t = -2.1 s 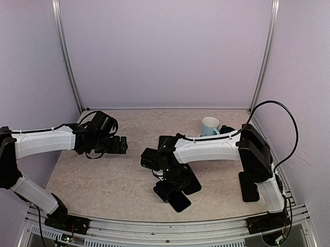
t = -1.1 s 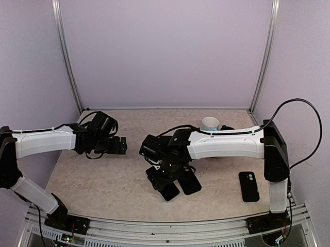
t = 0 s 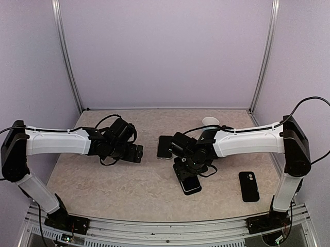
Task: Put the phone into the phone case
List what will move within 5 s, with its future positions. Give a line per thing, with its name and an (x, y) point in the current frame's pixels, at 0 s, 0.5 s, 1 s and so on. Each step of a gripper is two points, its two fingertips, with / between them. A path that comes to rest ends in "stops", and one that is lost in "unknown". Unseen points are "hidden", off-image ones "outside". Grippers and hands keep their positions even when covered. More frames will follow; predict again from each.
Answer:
silver-edged phone: (187, 177) (187, 178) (188, 176) (190, 176) (190, 175) (191, 179) (191, 180) stops
robot's left gripper: (123, 152)/(142, 155) (122, 153)/(142, 156) (122, 153)/(142, 156) (122, 153)/(141, 156) (121, 152)/(141, 156) (121, 152)/(141, 156) (121, 152)/(140, 156) (121, 152)/(140, 156) (121, 153)/(140, 156) (138, 155)/(153, 161) (174, 182)/(178, 187)
robot's right gripper: (179, 176)/(194, 170) (179, 180)/(194, 175) (179, 174)/(195, 169) (184, 178)/(199, 173) (180, 174)/(195, 171) (183, 178)/(198, 176) (184, 180)/(199, 177) (183, 182)/(199, 180) (182, 183)/(200, 179) (187, 174)/(202, 172) (199, 191)/(203, 191)

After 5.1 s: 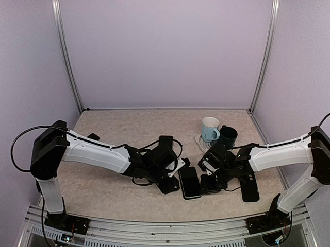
silver-edged phone: (190, 182) (188, 183) (188, 183) (187, 183) (186, 183) (185, 183) stops
black phone case: (190, 183) (188, 183) (188, 183) (187, 183) (186, 183) (185, 184) stops
robot's left gripper: (174, 184)/(179, 189) (179, 187)/(183, 193) (181, 189)/(183, 193) (138, 128)/(150, 131) (134, 137)/(147, 140) (137, 142)/(151, 144) (165, 164)/(176, 164) (169, 168)/(178, 166) (167, 167)/(176, 165) (171, 170)/(176, 171) (171, 174)/(174, 176)
robot's right gripper: (199, 192)/(202, 191) (198, 192)/(198, 192) (197, 185)/(202, 185) (179, 175)/(200, 173) (175, 185)/(194, 179) (176, 184)/(191, 178) (177, 183)/(191, 176) (176, 182)/(189, 175) (181, 178)/(189, 174) (189, 179)/(193, 178) (190, 184)/(193, 183)

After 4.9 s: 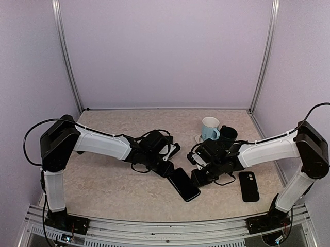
silver-edged phone: (184, 184) (184, 184) (184, 184) (183, 185) (177, 188) (176, 189) (176, 190) (176, 190) stops
black phone case: (184, 185) (184, 185) (184, 185) (183, 185) (177, 188) (176, 189) (176, 190) (176, 190) stops
robot's left gripper: (171, 173)/(174, 175) (171, 175)/(173, 177) (168, 173)/(172, 175) (156, 181)/(160, 182) (160, 181)/(163, 183) (158, 175)/(161, 177) (160, 178)/(163, 180) (160, 177)/(164, 179) (148, 163)/(156, 165) (134, 145)/(150, 149) (133, 145)/(150, 150)
robot's right gripper: (190, 184)/(193, 183) (190, 184)/(193, 183) (186, 178)/(192, 177) (191, 187)/(195, 186) (182, 195)/(186, 194) (182, 172)/(187, 172) (179, 173)/(179, 173) (173, 175)/(173, 175) (167, 169)/(187, 164) (164, 196)/(187, 191) (169, 199)/(187, 195)

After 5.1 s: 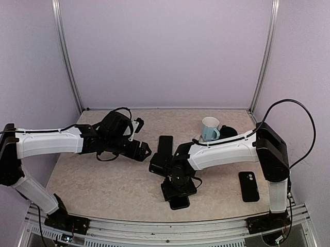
silver-edged phone: (177, 192) (178, 191) (179, 187) (179, 184) (180, 183) (180, 182) (180, 183) (179, 183) (179, 183) (179, 181) (179, 179)
black phone case: (177, 192) (178, 191) (179, 187) (179, 184) (180, 183) (180, 182) (180, 183) (179, 183) (179, 183) (179, 181) (179, 179)
robot's left gripper: (134, 147)/(151, 153) (147, 159)/(162, 162) (164, 170)/(174, 168) (169, 173)/(173, 172) (173, 170)/(173, 169) (175, 171)/(176, 172) (175, 172)/(175, 174) (175, 173)/(175, 174) (171, 173)/(172, 177) (172, 173)/(173, 174) (172, 172)/(172, 174)
robot's right gripper: (169, 199)/(186, 195) (171, 197)/(187, 190) (174, 193)/(188, 185) (173, 190)/(187, 182) (173, 189)/(191, 179) (188, 173)/(197, 157) (188, 170)/(188, 157) (181, 171)/(181, 171) (182, 172)/(182, 170) (188, 185)/(189, 177) (183, 180)/(183, 179)

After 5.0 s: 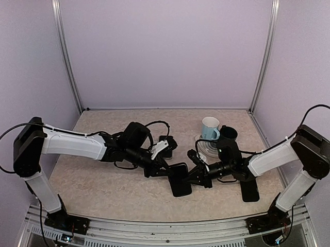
silver-edged phone: (179, 180) (177, 169) (180, 169) stops
black phone case: (179, 180) (177, 169) (180, 169) stops
black case with camera cutout: (249, 187) (249, 187) (249, 187) (249, 187) (249, 187) (249, 187) (241, 187) (219, 187) (205, 189) stops
robot's left gripper: (172, 172)/(172, 174) (150, 141)/(161, 146) (133, 137)/(148, 139) (130, 139)/(146, 141) (127, 138)/(144, 140) (123, 138)/(142, 141) (123, 137)/(141, 141) (123, 137)/(141, 141) (118, 136)/(136, 139) (82, 127)/(98, 122) (76, 138)/(92, 132)
robot's right gripper: (183, 180)/(183, 179) (181, 170)/(182, 169) (183, 168)/(186, 168) (189, 169)/(193, 169) (208, 170)/(223, 169) (228, 179)/(248, 180) (239, 184)/(239, 184) (206, 185)/(206, 185) (191, 185)/(201, 185) (188, 177)/(203, 176) (188, 177)/(203, 176)

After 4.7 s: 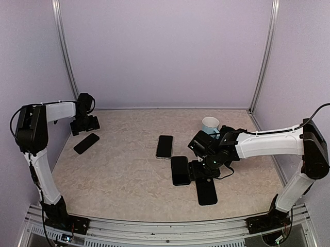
all-black phone: (87, 144) (87, 144) (87, 144) (97, 145) (102, 145) (103, 145) (98, 145) (98, 145) (109, 148) (125, 162) (132, 168)
robot's left gripper: (78, 133)/(95, 128) (74, 143)/(89, 136) (73, 148)/(86, 139) (89, 153)/(103, 147) (93, 145)/(111, 143) (96, 148)/(112, 147) (87, 151)/(104, 148) (90, 151)/(105, 148) (102, 154)/(116, 154) (120, 173)/(137, 177) (121, 168)/(140, 172)

